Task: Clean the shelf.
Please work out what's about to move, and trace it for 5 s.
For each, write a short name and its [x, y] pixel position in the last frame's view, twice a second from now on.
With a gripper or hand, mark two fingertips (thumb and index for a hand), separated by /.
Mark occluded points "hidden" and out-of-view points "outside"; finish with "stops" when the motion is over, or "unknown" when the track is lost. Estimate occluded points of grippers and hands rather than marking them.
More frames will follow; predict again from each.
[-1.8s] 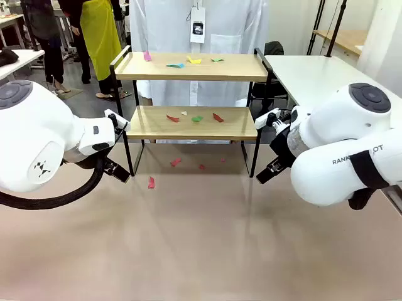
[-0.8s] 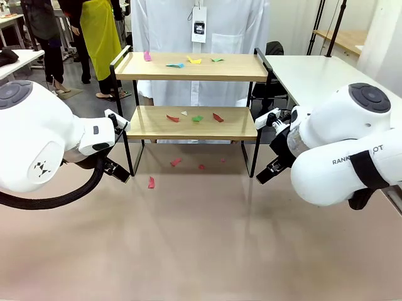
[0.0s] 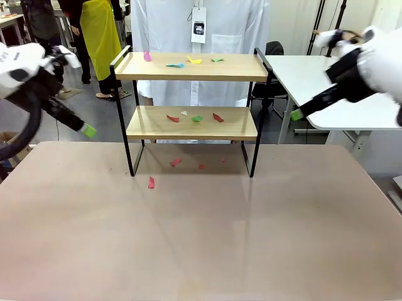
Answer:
turquoise microfiber duster: hidden hidden hidden hidden hidden hidden hidden hidden [138, 94] [113, 89] [112, 84]
hand on the left: [155, 132]/[154, 142] [155, 132]/[154, 142] [155, 132]/[154, 142] [155, 132]/[154, 142] [155, 132]/[154, 142] [155, 132]/[153, 142] [155, 132]/[153, 142] [151, 125]/[148, 135] [131, 108]/[130, 118] [97, 92]/[104, 106] [98, 89]/[104, 104]
robot's left gripper: [92, 134]/[79, 121] [62, 138]/[62, 125] [59, 138]/[60, 128] [58, 139]/[59, 128] [45, 134]/[52, 121] [37, 122]/[43, 106] stops
robot's right gripper: [315, 106]/[295, 116] [355, 111]/[349, 120] [354, 119]/[351, 127] [357, 118]/[355, 126] [363, 106]/[365, 115] [370, 96]/[372, 104] stops

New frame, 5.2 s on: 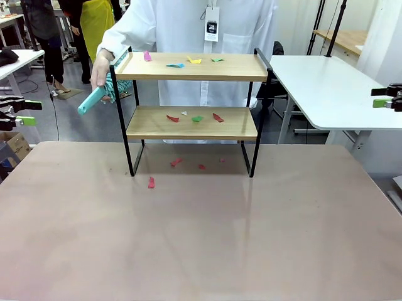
turquoise microfiber duster: [113, 82] [110, 79] [104, 74] [101, 75] stops
hand on the left: [100, 87]/[106, 102] [98, 83]/[104, 99] [93, 79]/[99, 94] [90, 82]/[97, 97] [91, 83]/[98, 98] [91, 83]/[98, 98] [91, 82]/[98, 96] [91, 80]/[99, 95] [89, 81]/[97, 95] [92, 82]/[97, 97] [89, 80]/[94, 94]
hand on the right: [240, 130]/[239, 142] [238, 131]/[237, 142] [231, 132]/[231, 142] stops
robot's left gripper: [35, 122]/[41, 106] [34, 117]/[40, 103] [26, 70]/[22, 68] [49, 60]/[28, 60] [78, 85]/[50, 82] [75, 80]/[48, 75] [93, 90]/[65, 83] [96, 101]/[71, 96] [91, 99]/[73, 95] [81, 98]/[77, 97] [78, 97]/[74, 96]

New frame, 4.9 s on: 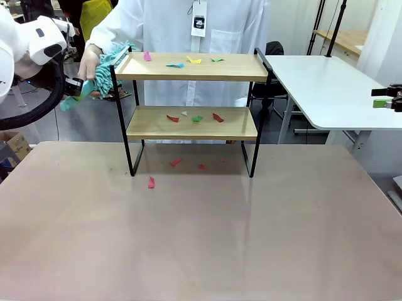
turquoise microfiber duster: [101, 74] [103, 82] [103, 83] [87, 88] [61, 113] [39, 151] [57, 171] [58, 178] [56, 180] stops
hand on the left: [90, 80]/[95, 96] [84, 79]/[93, 87] [146, 119]/[146, 129] [157, 131]/[156, 141] [157, 132]/[156, 142] [157, 132]/[156, 142] [157, 132]/[156, 142] [157, 132]/[156, 142] [157, 131]/[156, 141] [157, 131]/[156, 141] [160, 130]/[159, 140]
hand on the right: [229, 132]/[229, 142] [229, 132]/[229, 142] [229, 132]/[229, 142] [229, 132]/[229, 142] [229, 132]/[229, 142] [229, 132]/[229, 142] [229, 132]/[229, 142] [229, 132]/[229, 142] [217, 106]/[219, 113] [204, 97]/[206, 104] [196, 102]/[199, 110]
robot's left gripper: [79, 97]/[75, 96] [79, 98]/[75, 97] [80, 98]/[75, 97] [66, 99]/[62, 98] [4, 107]/[1, 105] outside outside outside stops

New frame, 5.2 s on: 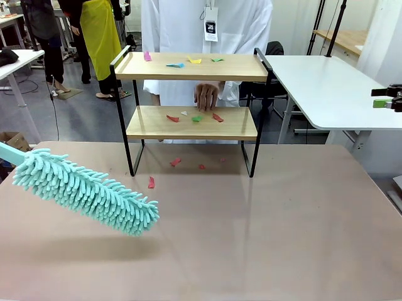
turquoise microfiber duster: [55, 181] [55, 181] [99, 166] [147, 137] [167, 126] [183, 123] [202, 118] [223, 119] [230, 119] [224, 121] [216, 124]
hand on the right: [195, 102]/[199, 110] [197, 102]/[199, 110] [198, 102]/[199, 110] outside outside outside [227, 132]/[227, 142] stops
robot's left gripper: outside outside [14, 138]/[17, 135] [75, 130]/[74, 128] [118, 134]/[116, 132] [128, 135]/[126, 133] [167, 132]/[163, 131] [197, 135]/[192, 134] [209, 135]/[204, 134] [215, 147]/[210, 147] [216, 152]/[211, 152]

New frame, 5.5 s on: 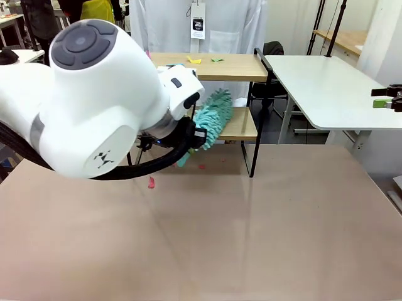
turquoise microfiber duster: [207, 127] [167, 122] [137, 115] [132, 110] [139, 105] [169, 105] [163, 122] [143, 142] [112, 157] [81, 172] [79, 172]
robot's left gripper: [191, 148]/[187, 148] [153, 146]/[148, 145] [114, 137]/[109, 136] [112, 122]/[106, 121] [122, 120]/[116, 119] [146, 114]/[142, 113] [143, 123]/[140, 121] [77, 141]/[75, 138] [17, 147]/[17, 145] [7, 145]/[7, 141] [4, 146]/[5, 142]

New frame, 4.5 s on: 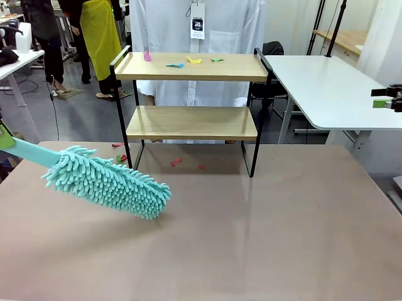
turquoise microfiber duster: [81, 172] [79, 172] [79, 172] [79, 172] [79, 172] [80, 172] [95, 171] [124, 169] [144, 170] [166, 172] [201, 172]
hand on the right: [227, 132]/[227, 142] [227, 132]/[227, 142] [210, 127]/[210, 138] [174, 127]/[172, 137] [171, 135]/[172, 145] [171, 136]/[172, 147] [171, 136]/[172, 147] [179, 134]/[180, 144] [198, 127]/[199, 139] [215, 124]/[217, 135] [224, 130]/[225, 140]
robot's left gripper: [7, 145]/[7, 141] [4, 146]/[5, 142] [5, 146]/[5, 142] [5, 146]/[5, 142] [5, 146]/[5, 142] [5, 146]/[5, 142] [17, 149]/[18, 146] [75, 158]/[72, 156] [119, 174]/[115, 173] [124, 177]/[120, 175] [175, 180]/[170, 179]

